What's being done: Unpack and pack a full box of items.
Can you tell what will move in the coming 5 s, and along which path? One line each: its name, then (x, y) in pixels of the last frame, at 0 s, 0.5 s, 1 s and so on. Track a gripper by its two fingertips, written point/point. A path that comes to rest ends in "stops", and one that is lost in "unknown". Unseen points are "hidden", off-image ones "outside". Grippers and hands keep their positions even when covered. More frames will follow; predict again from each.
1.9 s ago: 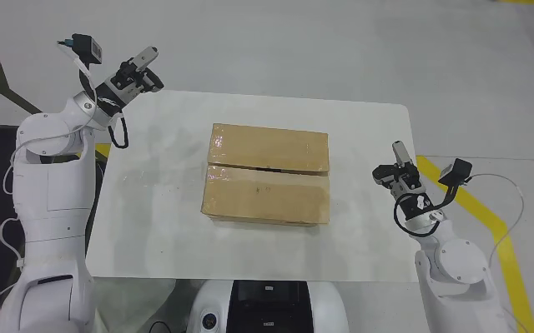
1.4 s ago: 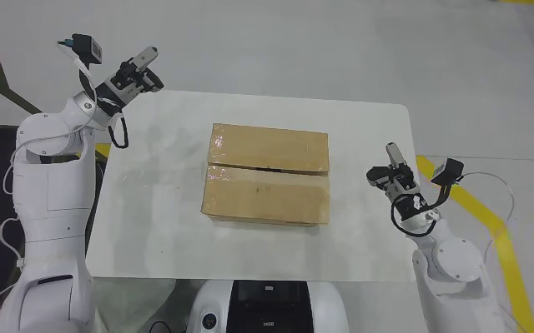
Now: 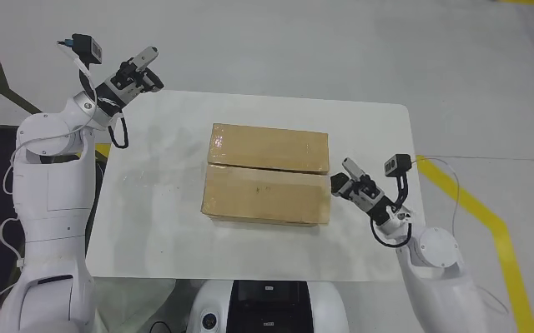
robot's right gripper: (346, 159)/(331, 180) (352, 162)/(327, 183) (358, 171)/(324, 192) (345, 196)/(313, 214) (306, 233)/(295, 241) (269, 251)/(279, 256) (256, 250)/(278, 253) (252, 249)/(278, 251) (248, 253)/(274, 254) (268, 227)/(278, 236) (306, 179)/(305, 202)

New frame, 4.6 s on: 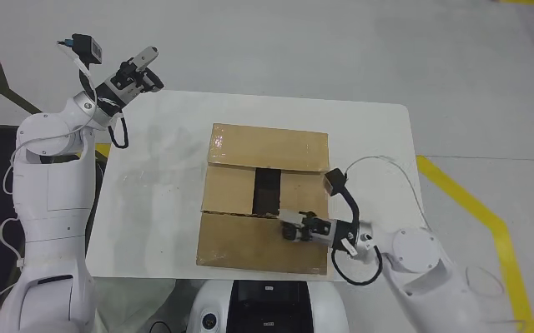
robot's right gripper: (279, 212)/(285, 226) (311, 172)/(308, 197) (312, 153)/(310, 180) (316, 127)/(311, 154) (315, 101)/(310, 129) (304, 78)/(311, 108) (301, 76)/(315, 105) (297, 81)/(315, 109) (294, 77)/(310, 107) (285, 85)/(295, 117) (263, 143)/(279, 168)

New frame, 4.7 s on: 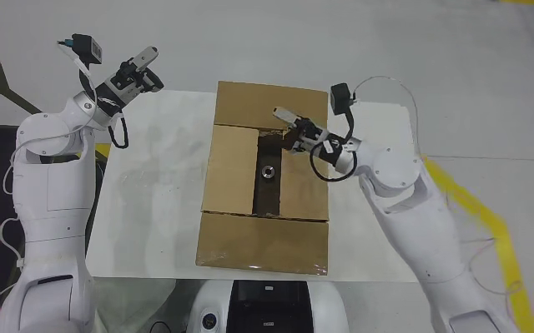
robot's left gripper: (161, 72)/(152, 49) (161, 72)/(152, 49) (161, 72)/(152, 49) (161, 72)/(152, 49) (179, 105)/(169, 93) (180, 112)/(161, 100) (174, 111)/(149, 96) (169, 97)/(140, 79) (156, 77)/(122, 56) (142, 57)/(92, 27) (172, 87)/(135, 61)
robot's right gripper: (276, 109)/(287, 139) (261, 151)/(277, 176) (261, 153)/(276, 178) (261, 153)/(276, 179) (249, 166)/(268, 189) (254, 171)/(270, 194) (240, 174)/(260, 197) (239, 173)/(251, 198) (234, 173)/(238, 192) (193, 183)/(202, 196) (157, 200)/(182, 203)

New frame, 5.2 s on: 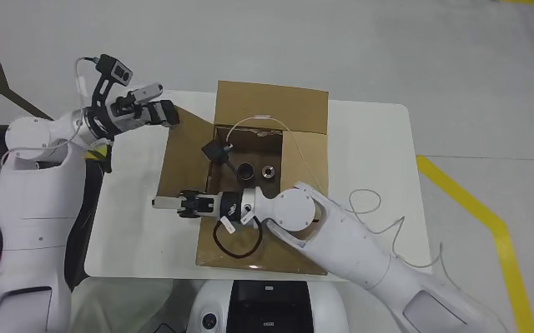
robot's left gripper: (181, 109)/(155, 86) (179, 124)/(168, 105) (192, 138)/(197, 125) (184, 131)/(184, 122) (189, 112)/(183, 104) (216, 120)/(224, 113) (217, 121)/(225, 114) (250, 139)/(270, 136) (264, 149)/(295, 150) (278, 147)/(310, 145) (274, 146)/(310, 147)
robot's right gripper: (155, 200)/(181, 202) (192, 175)/(211, 182) (249, 154)/(257, 164) (262, 158)/(267, 168) (275, 155)/(284, 171) (288, 159)/(295, 179) (288, 159)/(295, 179) (303, 178)/(305, 195) (310, 193)/(309, 206) (309, 197)/(307, 210) (300, 201)/(301, 213)

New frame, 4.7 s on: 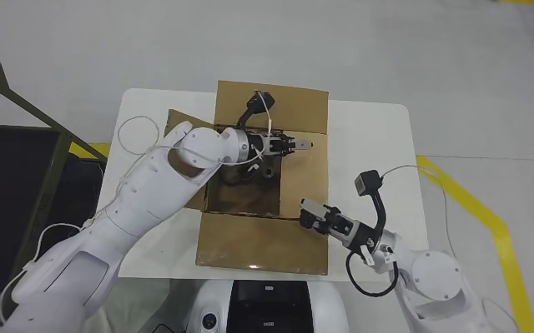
robot's left gripper: (278, 144)/(312, 144) (277, 147)/(313, 147) (295, 134)/(325, 131) (307, 135)/(331, 133) (296, 126)/(313, 125) (250, 109)/(259, 108) (212, 103)/(209, 99) (187, 112)/(175, 101) (155, 111)/(132, 91) (140, 95)/(114, 68) (127, 84)/(89, 53)
robot's right gripper: (303, 200)/(303, 212) (299, 202)/(300, 213) (285, 217)/(290, 225) (269, 219)/(281, 228) (293, 209)/(302, 213) (337, 193)/(342, 203) (349, 167)/(356, 189) (345, 151)/(361, 179) (332, 143)/(349, 172) (328, 137)/(347, 165) (318, 126)/(350, 147)

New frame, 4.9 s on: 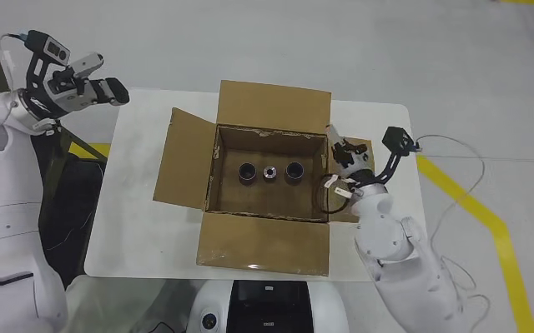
robot's right gripper: (329, 126)/(357, 150) (266, 144)/(314, 146) (257, 149)/(307, 149) (257, 149)/(307, 149) (254, 156)/(304, 147) (257, 176)/(305, 156) (267, 178)/(310, 160) (273, 176)/(310, 162) (276, 175)/(306, 165) (278, 175)/(304, 166) (283, 174)/(304, 167)

